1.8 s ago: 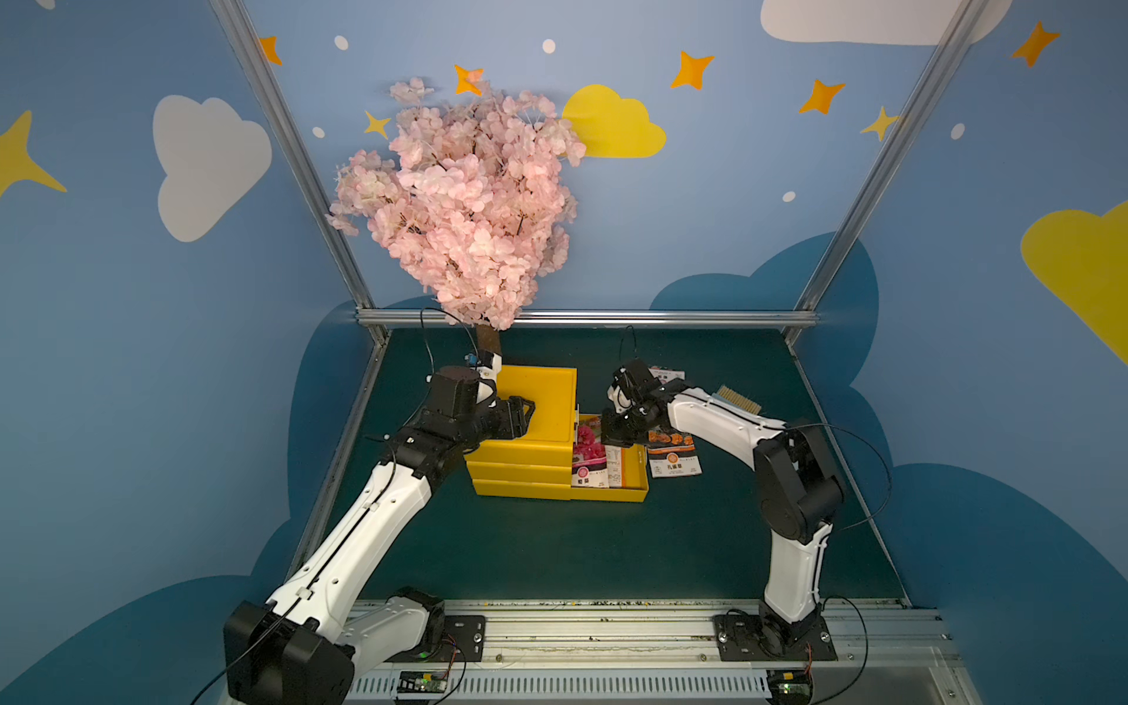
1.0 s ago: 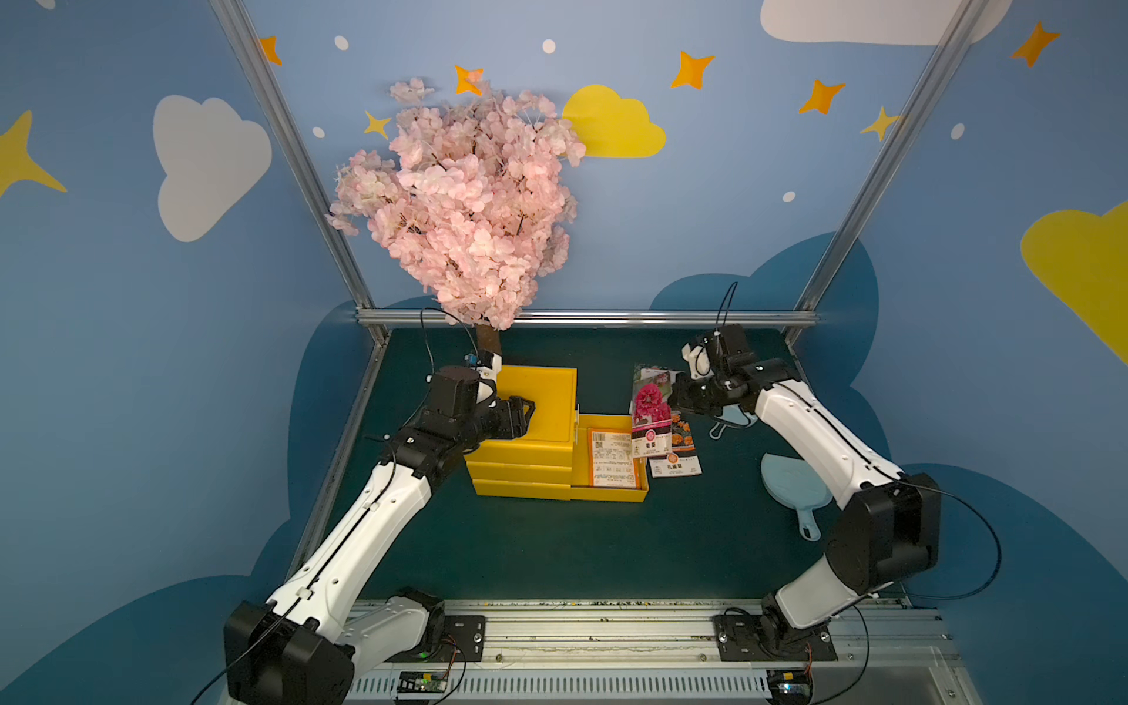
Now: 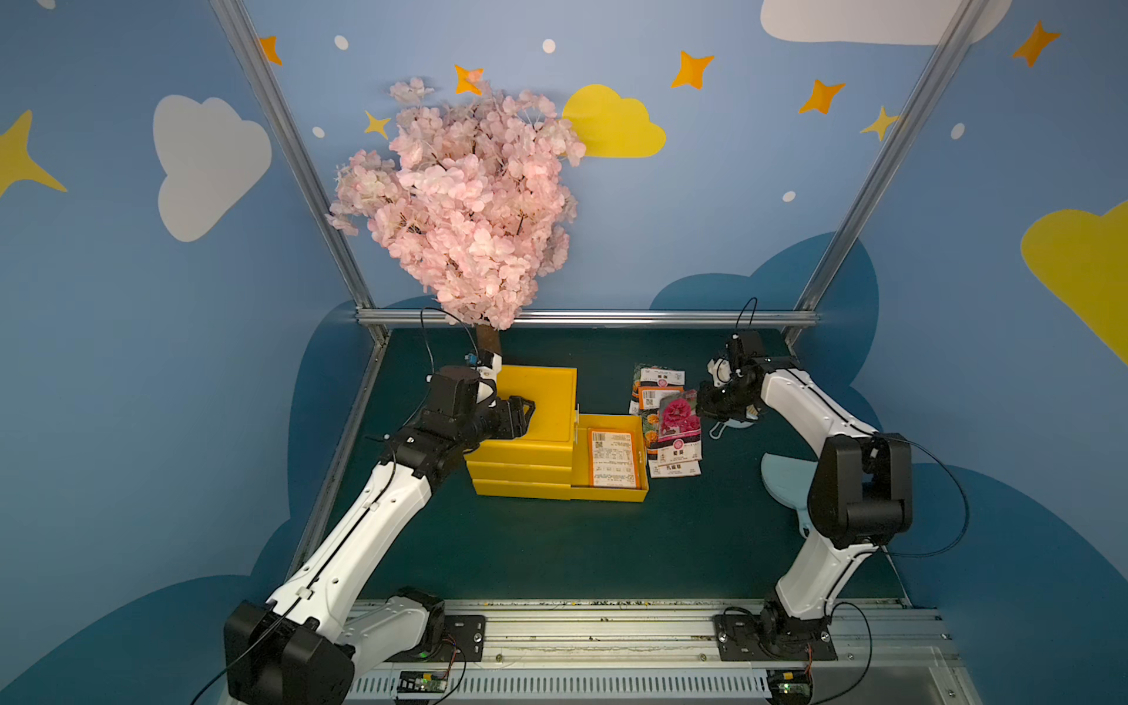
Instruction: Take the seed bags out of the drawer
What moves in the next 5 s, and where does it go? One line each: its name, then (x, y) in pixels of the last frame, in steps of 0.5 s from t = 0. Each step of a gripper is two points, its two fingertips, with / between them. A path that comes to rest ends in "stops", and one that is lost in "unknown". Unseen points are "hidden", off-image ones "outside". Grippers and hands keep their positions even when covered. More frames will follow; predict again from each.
right gripper: (696, 414)/(696, 409) (675, 420)/(674, 408) (628, 442)/(627, 427) (602, 458)/(599, 442) (584, 457)/(583, 446) (597, 449)/(597, 437) stops

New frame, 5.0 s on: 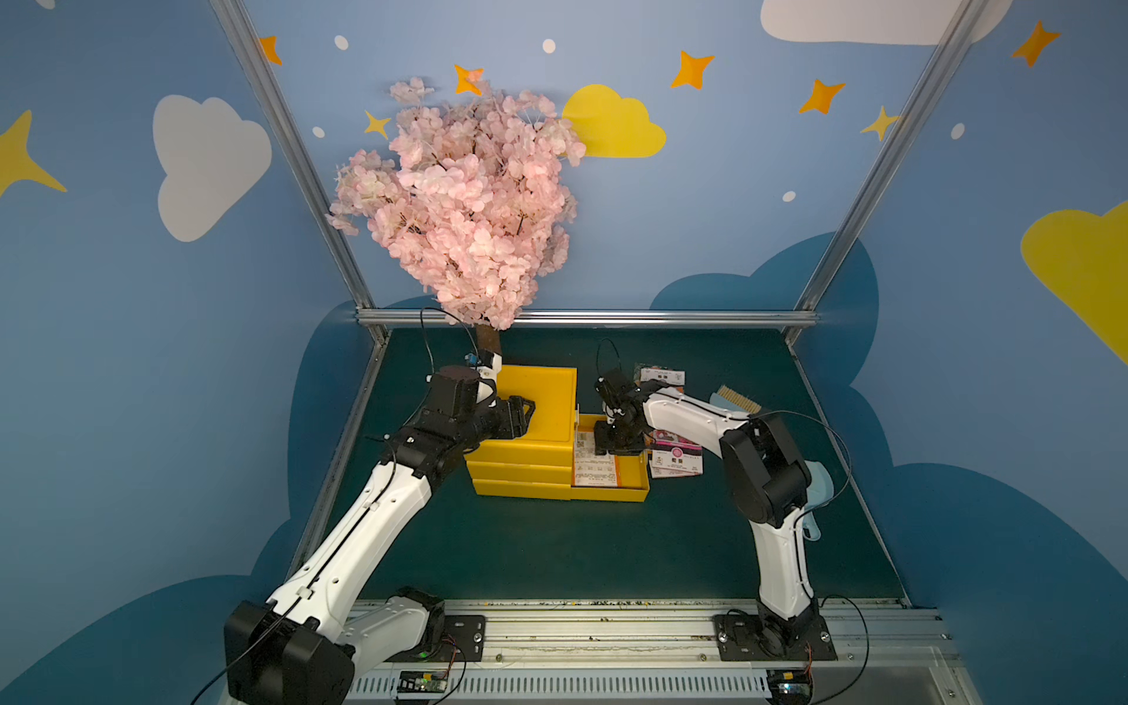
orange and white seed bag: (596, 458) (587, 458) (582, 458) (580, 458) (576, 456) (598, 443) (656, 413) (678, 434) (677, 448) stops
yellow drawer: (603, 458) (602, 458) (601, 458) (601, 458) (598, 458) (598, 458) (598, 458) (598, 458) (598, 458) (598, 458) (557, 457)
right gripper: (598, 453)/(596, 441) (592, 453)/(591, 443) (592, 455)/(592, 446) (589, 455)/(589, 446) (590, 455)/(590, 449) (614, 434)/(614, 429) (673, 404)/(673, 399) (696, 424)/(696, 416) (691, 436)/(690, 420) (652, 453)/(652, 441) (607, 455)/(607, 446)

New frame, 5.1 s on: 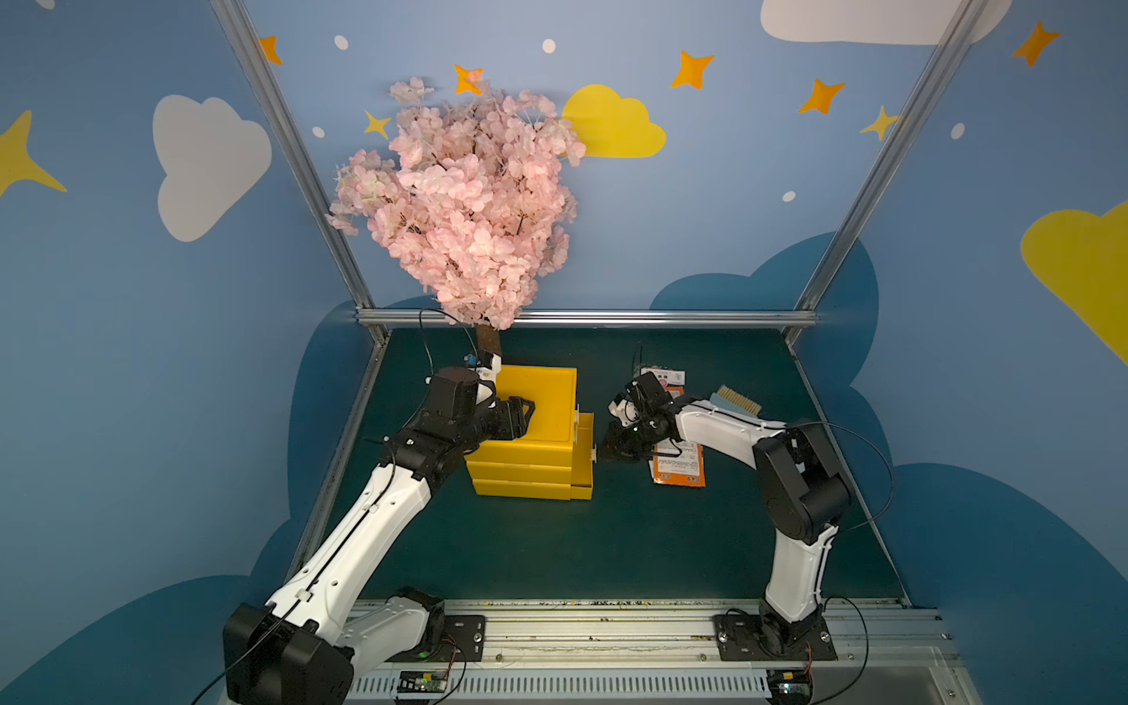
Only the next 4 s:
left gripper: (530, 418)/(534, 405) (529, 418)/(532, 405) (483, 431)/(478, 409) (443, 436)/(428, 407) (443, 441)/(431, 418) (450, 441)/(442, 428) (458, 445)/(451, 434) stops
right gripper: (598, 455)/(598, 446) (580, 453)/(580, 444) (614, 443)/(614, 434) (670, 426)/(670, 413) (707, 436)/(707, 422) (729, 455)/(729, 440) (718, 454)/(718, 442) stops

